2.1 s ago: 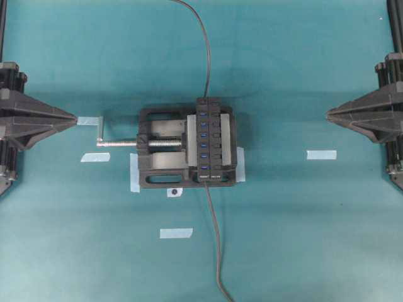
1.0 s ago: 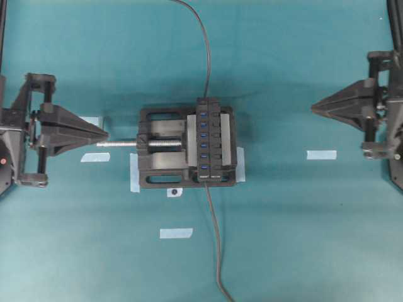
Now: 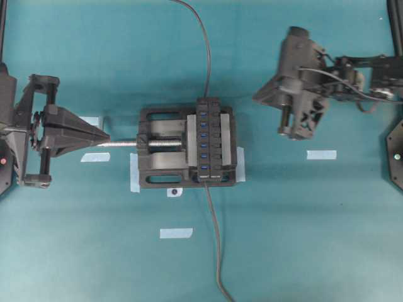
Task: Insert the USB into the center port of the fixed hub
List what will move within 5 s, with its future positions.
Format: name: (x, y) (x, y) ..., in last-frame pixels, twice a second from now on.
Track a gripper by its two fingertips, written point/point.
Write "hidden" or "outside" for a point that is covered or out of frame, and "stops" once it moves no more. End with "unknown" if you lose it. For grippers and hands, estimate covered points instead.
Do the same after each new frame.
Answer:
black USB plug with cable: (203, 102) (203, 102) (203, 102) (203, 102) (203, 102) (203, 102) (203, 102) (202, 98) (203, 92) (203, 108) (204, 123)
robot's right gripper: (255, 98)/(255, 97) (229, 97)/(229, 96) (216, 96)/(216, 95) (209, 102)/(212, 87) (203, 114)/(209, 82) (201, 111)/(206, 86) (202, 102)/(203, 95) (201, 102)/(202, 97) (204, 91)/(205, 86) (202, 111)/(203, 105) (201, 127)/(201, 122)

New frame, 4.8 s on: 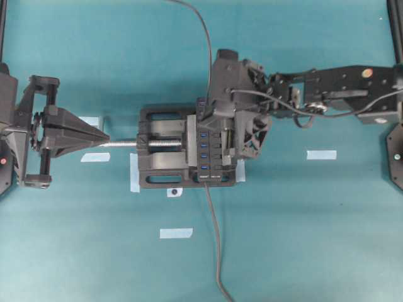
black USB plug with cable: (203, 119) (204, 128) (204, 131) (204, 131) (205, 132) (204, 132) hidden hidden hidden hidden hidden
robot's right gripper: (201, 121)/(202, 115) (202, 131)/(203, 126) (202, 132)/(203, 127) (207, 132)/(207, 127) (206, 132)/(206, 127) (205, 132)/(205, 127) (205, 134)/(206, 129) (206, 134)/(206, 129) (207, 137)/(207, 132) (206, 136)/(206, 131) (203, 150)/(204, 121)

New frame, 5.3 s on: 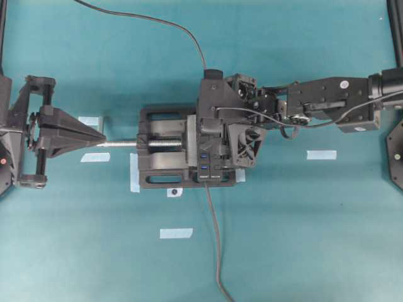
robot's right gripper: (202, 148)/(204, 117) (203, 146)/(205, 115) (210, 142)/(213, 111) (227, 137)/(230, 104) (236, 135)/(239, 102) (244, 135)/(246, 101) stops

